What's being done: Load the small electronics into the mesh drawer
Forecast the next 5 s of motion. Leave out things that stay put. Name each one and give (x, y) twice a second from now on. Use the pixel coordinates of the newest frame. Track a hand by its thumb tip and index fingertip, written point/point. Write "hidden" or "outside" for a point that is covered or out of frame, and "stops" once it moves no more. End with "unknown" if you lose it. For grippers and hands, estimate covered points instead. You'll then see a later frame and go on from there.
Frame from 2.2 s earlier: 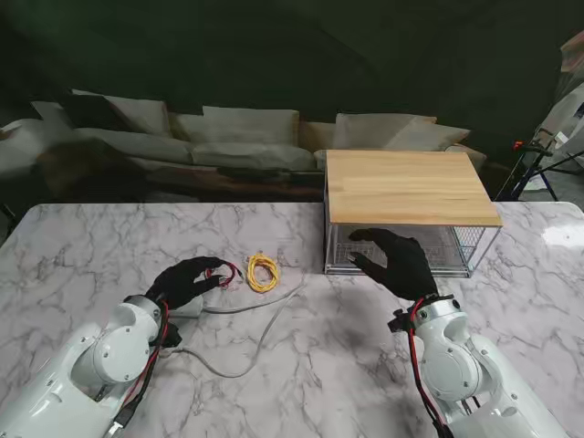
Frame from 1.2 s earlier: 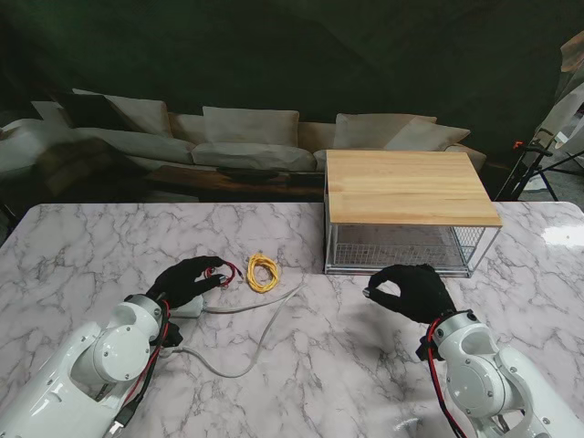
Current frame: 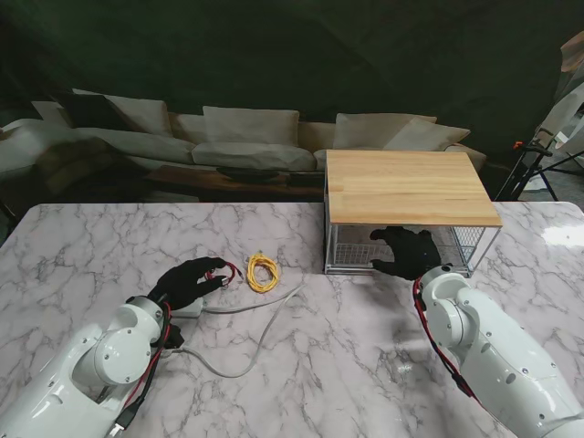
wire mesh drawer: (400, 236) (401, 239) (407, 256) (412, 273) (418, 282) stops
left hand: (226, 280)/(225, 264) (226, 282)/(226, 265) (229, 282)/(228, 266) (231, 282)/(230, 266) (231, 282)/(230, 266) (232, 282)/(231, 267) (217, 293)/(215, 266) (188, 312)/(186, 272) (172, 320)/(174, 280) (168, 321)/(174, 284) (164, 321)/(173, 288)
right hand: (371, 263)/(370, 236) (383, 260)/(367, 246) (385, 284)/(369, 275) (387, 309)/(372, 304) (397, 321)/(383, 317) (383, 333)/(377, 315) (381, 324)/(378, 283) (384, 311)/(382, 254) (382, 309)/(381, 250) stops

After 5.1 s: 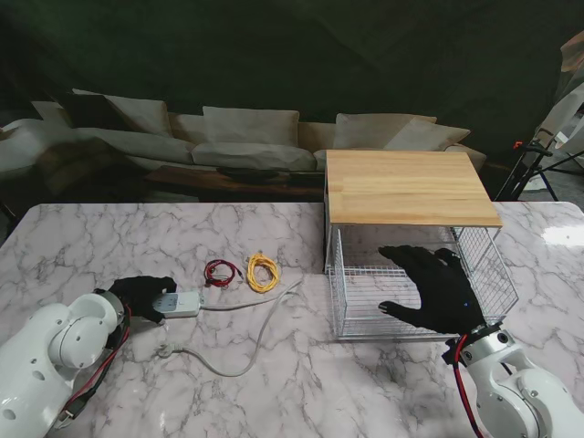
white power strip with cord: (173, 305) (172, 279) (215, 254) (263, 245) (275, 245) (277, 246) (277, 247) (283, 242) (292, 230) (289, 221) (287, 217)
left hand: (163, 321)/(173, 288) (161, 297)/(170, 261) (204, 273)/(211, 236) (252, 263)/(257, 227) (265, 263)/(270, 226) (268, 264)/(273, 227) (270, 264)/(272, 231) (254, 267)/(257, 240) (224, 274)/(229, 253) (265, 307)/(261, 272) (288, 333)/(288, 286)
right hand: (380, 306)/(379, 250) (369, 290)/(366, 230) (334, 272)/(331, 208) (302, 269)/(301, 208) (289, 275)/(288, 219) (278, 275)/(279, 224) (278, 273)/(281, 228) (283, 267)/(289, 223) (292, 257)/(300, 214) (288, 249)/(297, 205) (286, 244)/(294, 200)

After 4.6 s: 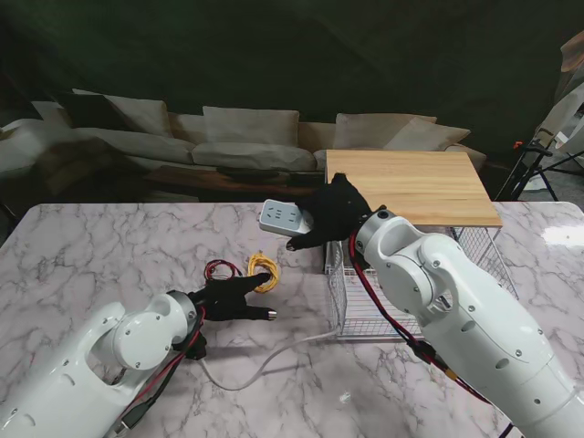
white power strip with cord: (288, 219) (287, 216) (284, 215) (287, 212) (292, 213) (293, 230) (271, 261) (247, 283) (239, 275) (245, 238) (272, 185)
left hand: (276, 315)/(269, 276) (292, 339)/(294, 289) (300, 359)/(309, 313) (281, 340)/(289, 326) (242, 316)/(248, 313) (227, 288)/(234, 283) (230, 240)/(237, 234) (245, 230)/(254, 226) (262, 233)/(273, 231) (259, 241)/(271, 239) (271, 264)/(277, 268)
right hand: (287, 246)/(296, 203) (285, 243)/(294, 200) (283, 243)/(292, 199) (286, 239)/(296, 195) (291, 239)/(302, 197) (294, 254)/(299, 213) (276, 286)/(275, 243) (255, 311)/(252, 264) (244, 307)/(243, 253) (242, 272)/(251, 219) (267, 217)/(284, 171)

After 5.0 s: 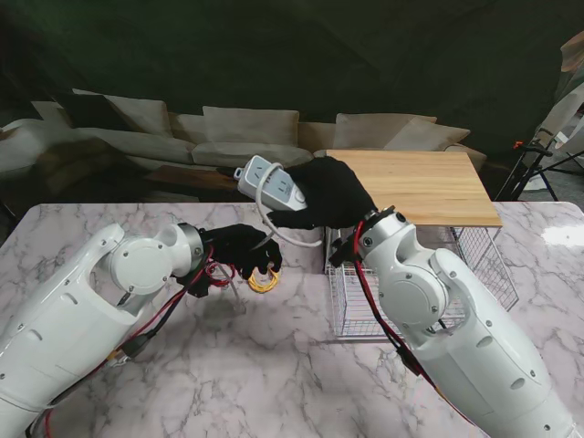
white power strip with cord: (272, 185) (297, 158) (308, 151) (298, 178) (281, 224) (258, 257) (241, 280) (248, 267) (250, 260) (242, 266) (237, 270)
left hand: (271, 264)/(277, 268) (253, 277)/(260, 277) (235, 291)/(240, 293) (226, 288)/(233, 290) (215, 265)/(232, 261) (233, 226)/(243, 228) (250, 216)/(258, 222) (247, 225)/(254, 231) (240, 228)/(246, 235) (235, 227)/(241, 236) (233, 228)/(239, 237)
right hand: (267, 217)/(284, 171) (306, 189)/(311, 142) (301, 180)/(322, 138) (295, 205)/(307, 163) (285, 246)/(285, 206) (263, 281)/(259, 237) (248, 306)/(242, 259) (252, 292)/(252, 249) (252, 285)/(254, 243) (243, 292)/(246, 248) (237, 296)/(241, 252)

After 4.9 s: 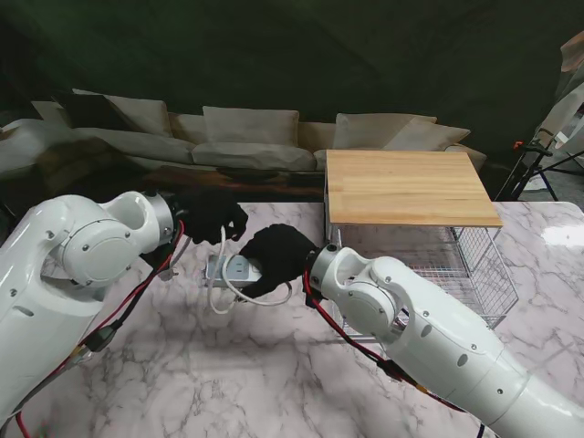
white power strip with cord: (236, 271) (239, 266) (230, 276) (221, 277) (224, 264) (244, 248) (248, 241) (252, 235) (255, 228) (258, 222) (270, 199)
left hand: (232, 225)/(237, 237) (238, 240)/(246, 236) (241, 241)/(250, 237) (239, 239)/(250, 238) (228, 241)/(240, 239) (205, 248)/(216, 237) (210, 262)/(219, 230) (214, 275)/(222, 224) (231, 272)/(237, 243) (246, 271)/(251, 262) (240, 291)/(247, 280)
right hand: (237, 297)/(240, 253) (238, 292)/(245, 249) (231, 302)/(236, 257) (223, 306)/(228, 257) (222, 295)/(232, 245) (240, 276)/(249, 231) (245, 267)/(255, 224) (250, 259)/(260, 218) (251, 254)/(263, 212) (253, 247)/(267, 205) (264, 226)/(281, 186)

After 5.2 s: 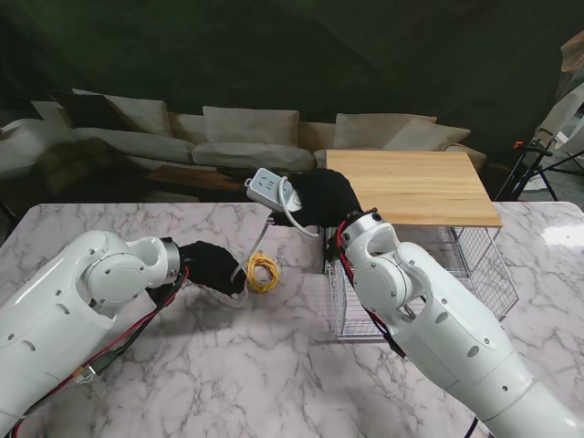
white power strip with cord: (276, 193) (282, 194) (274, 219) (255, 252) (233, 265) (231, 257) (233, 244) (244, 218) (261, 193) (272, 182) (283, 180)
left hand: (236, 295)/(244, 283) (225, 292)/(233, 282) (223, 266)/(227, 254) (224, 225)/(231, 215) (244, 225)/(251, 215) (251, 224)/(259, 217) (255, 224)/(266, 219) (259, 244)/(269, 239) (264, 263)/(270, 256) (253, 276)/(259, 267) (243, 287)/(250, 277)
right hand: (269, 219)/(288, 180) (277, 220)/(293, 181) (275, 241)/(282, 203) (263, 273)/(261, 232) (238, 292)/(239, 244) (232, 285)/(240, 235) (230, 274)/(245, 222) (238, 248)/(259, 200) (252, 224)/(276, 179) (265, 211)/(288, 168) (278, 207)/(299, 166)

